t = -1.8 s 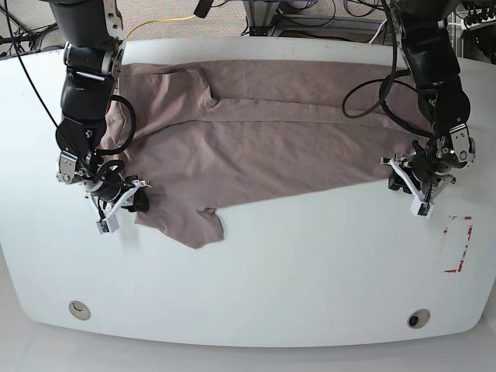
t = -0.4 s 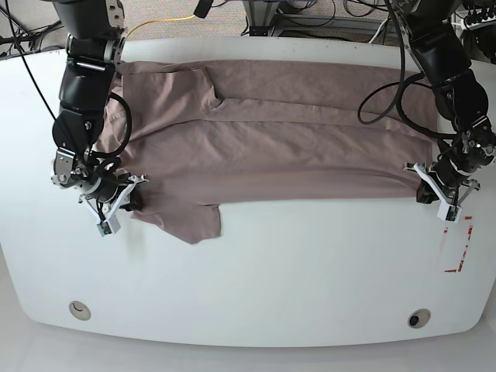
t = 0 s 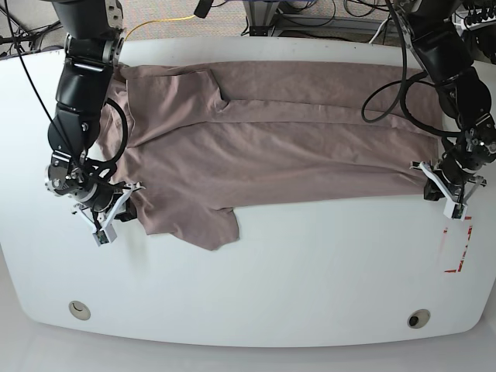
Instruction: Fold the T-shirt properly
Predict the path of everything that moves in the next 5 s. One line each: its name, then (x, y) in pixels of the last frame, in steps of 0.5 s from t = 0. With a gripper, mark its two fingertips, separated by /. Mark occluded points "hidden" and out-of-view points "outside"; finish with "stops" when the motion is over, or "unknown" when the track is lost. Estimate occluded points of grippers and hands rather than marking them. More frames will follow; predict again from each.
mauve T-shirt: (257, 139) (260, 141) (262, 142) (263, 141) (264, 141) (265, 140) (267, 125) (272, 111) (272, 112) (270, 115) (266, 121)
robot's left gripper: (432, 206)/(431, 206) (434, 216)/(433, 216) (435, 214)/(434, 214) (435, 212)/(434, 212) (435, 213)/(434, 213) (439, 211)/(438, 211) (448, 178)/(447, 178) (452, 144)/(448, 143) (473, 159)/(451, 154) (439, 146)/(417, 141) (441, 149)/(424, 147)
robot's right gripper: (134, 218)/(131, 219) (139, 219)/(124, 223) (154, 222)/(134, 223) (157, 219)/(153, 220) (139, 228)/(138, 229) (125, 207)/(124, 207) (119, 155)/(119, 155) (126, 120)/(117, 122) (115, 129)/(87, 133) (151, 126)/(141, 128) (135, 139)/(128, 139)

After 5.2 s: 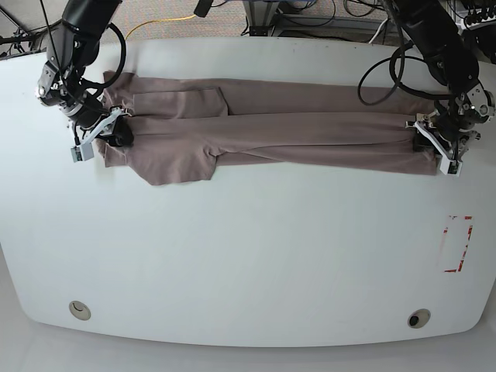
mauve T-shirt: (262, 126) (274, 120) (279, 118) (279, 118) (279, 118) (282, 120) (267, 122) (251, 123) (246, 124) stops
robot's left gripper: (440, 154)/(422, 152) (462, 152)/(443, 150) (480, 127)/(455, 128) (469, 120)/(447, 123) (443, 126)/(442, 126) (452, 130)/(450, 130) (401, 137)/(399, 136) (343, 136)/(341, 135) (310, 143)/(304, 138) (262, 128)/(250, 109) (353, 151)/(337, 138)
robot's right gripper: (125, 144)/(118, 145) (127, 150)/(113, 152) (164, 148)/(149, 153) (172, 142)/(156, 148) (171, 138)/(156, 144) (176, 137)/(162, 139) (177, 136)/(164, 139) (177, 136)/(164, 139) (177, 136)/(164, 139) (177, 138)/(164, 141) (170, 142)/(152, 147)

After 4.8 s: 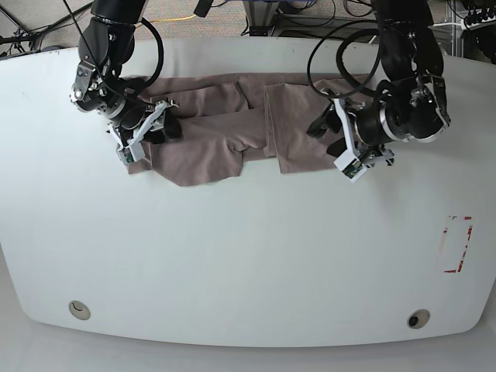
mauve T-shirt: (246, 125) (240, 125) (240, 125) (240, 125) (218, 134) (216, 137) (234, 144) (247, 145) (251, 145) stops
robot's left gripper: (324, 157)/(308, 141) (351, 139)/(335, 127) (349, 130)/(335, 121) (347, 132)/(333, 122) (304, 142)/(290, 132) (336, 144)/(322, 132) (311, 146)/(298, 137) (310, 146)/(298, 136) stops
robot's right gripper: (176, 138)/(162, 142) (140, 153)/(111, 152) (118, 144)/(98, 136) (161, 138)/(142, 135) (125, 151)/(123, 151) (121, 154)/(119, 154) (180, 155)/(178, 155) (231, 167)/(229, 167) (261, 165)/(259, 166) (269, 163)/(265, 165) (305, 142)/(272, 164)

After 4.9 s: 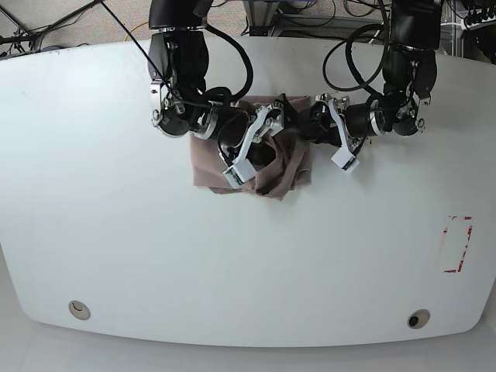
robot's left gripper: (310, 143)/(298, 134) (359, 160)/(344, 151) (380, 152)/(365, 143) (381, 151)/(366, 142) (381, 155)/(366, 146) (381, 154)/(366, 145) (383, 159)/(367, 150) (332, 166)/(317, 149) (382, 184)/(363, 172) (401, 184)/(383, 172) (335, 165)/(321, 147)
robot's right gripper: (308, 144)/(276, 163) (279, 121)/(245, 148) (258, 123)/(224, 146) (308, 93)/(279, 121) (292, 127)/(259, 154) (318, 163)/(285, 185) (306, 170)/(273, 193) (252, 153)/(235, 164) (286, 104)/(274, 115) (311, 107)/(300, 118) (242, 160)/(229, 169)

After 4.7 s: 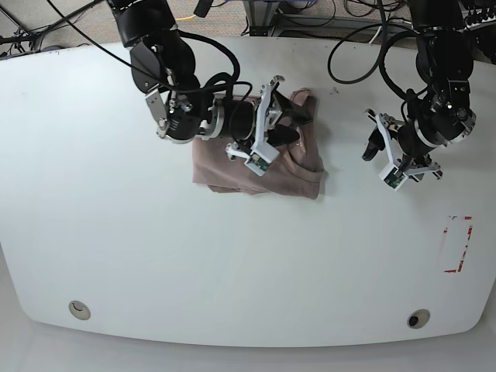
mauve T-shirt: (256, 145) (259, 144) (262, 143) (265, 142) (288, 153) (319, 163) (319, 163) (319, 163) (323, 166) (353, 163) (441, 139)
robot's left gripper: (389, 182)/(372, 168) (299, 166)/(286, 147) (276, 141)/(266, 122) (294, 144)/(284, 126) (330, 176)/(320, 157) (376, 209)/(361, 193) (360, 186)/(344, 170) (331, 193)/(302, 180) (334, 171)/(302, 168) (374, 164)/(343, 157) (479, 140)/(452, 134)
robot's right gripper: (310, 119)/(299, 133) (214, 177)/(201, 184) (200, 183)/(187, 191) (203, 173)/(189, 180) (217, 141)/(203, 153) (238, 167)/(223, 178) (259, 143)/(246, 155) (242, 147)/(227, 158) (162, 165)/(147, 169) (152, 162)/(137, 164) (150, 168)/(134, 172)

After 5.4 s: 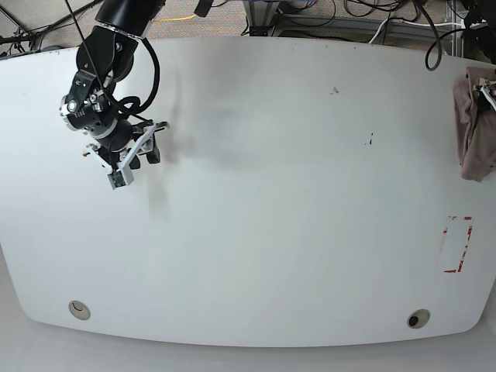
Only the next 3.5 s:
robot's left gripper: outside/(483, 120) (464, 183)/(437, 169) (401, 154)/(370, 144) (376, 66)/(345, 57) (359, 3)/outside outside outside (355, 12)/(333, 10)
robot's right gripper: (156, 163)/(140, 167) (163, 175)/(146, 181) (144, 151)/(127, 156) (145, 72)/(129, 76) outside/(154, 2) outside (192, 5)/(179, 4) (186, 11)/(172, 11)

